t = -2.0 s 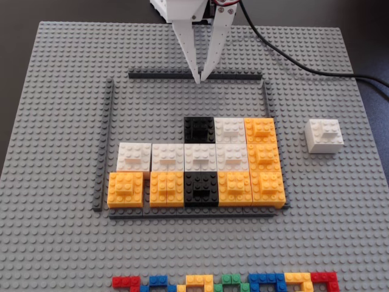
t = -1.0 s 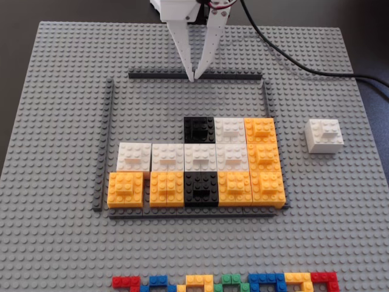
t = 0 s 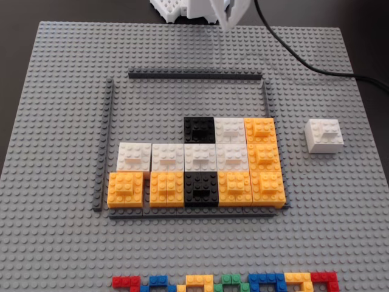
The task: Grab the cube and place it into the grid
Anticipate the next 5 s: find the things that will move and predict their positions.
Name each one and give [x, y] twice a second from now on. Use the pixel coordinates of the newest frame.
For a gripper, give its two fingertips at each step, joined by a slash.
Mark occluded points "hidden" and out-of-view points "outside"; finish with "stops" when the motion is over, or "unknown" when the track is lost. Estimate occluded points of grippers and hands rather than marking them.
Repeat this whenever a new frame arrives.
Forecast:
white brick cube: [324, 136] [324, 136] [324, 136] [324, 136] [324, 136] [324, 136] [325, 136] [330, 137] [325, 130] [331, 77] [263, 65]
white robot gripper: [226, 30]/[229, 28] [263, 51]/[269, 48] [300, 71]/[309, 68] [320, 99]/[360, 97] [314, 125]/[357, 122] [317, 130]/[361, 127] [320, 130]/[362, 128] [323, 130]/[343, 128] [318, 123]/[338, 120] [322, 68]/[345, 63] [252, 52]/[278, 50]

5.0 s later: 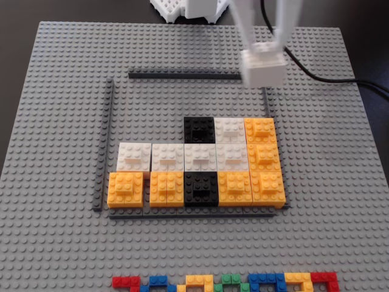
white brick cube: [263, 65] [190, 81] [159, 105] [156, 115] [165, 122] [167, 126] [167, 129] [168, 132] stops
white robot gripper: [252, 52]/[278, 50] [178, 67]/[204, 68] [148, 94]/[171, 95] [146, 106]/[167, 106] [155, 113]/[177, 113] [156, 117]/[178, 118] [156, 121]/[177, 122] [158, 124]/[179, 125] [158, 126]/[184, 128] [156, 127]/[184, 129] [154, 114]/[184, 118]

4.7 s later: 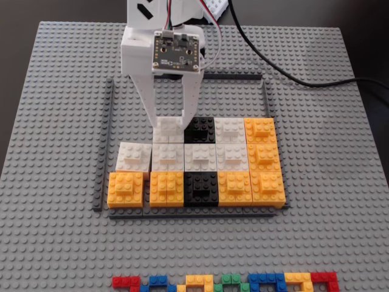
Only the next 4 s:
white robot gripper: [154, 127]/[183, 129] [154, 106]/[185, 110] outside outside outside [191, 36]/[196, 34] [189, 51]/[193, 49] [186, 69]/[190, 67] [184, 84]/[188, 82]

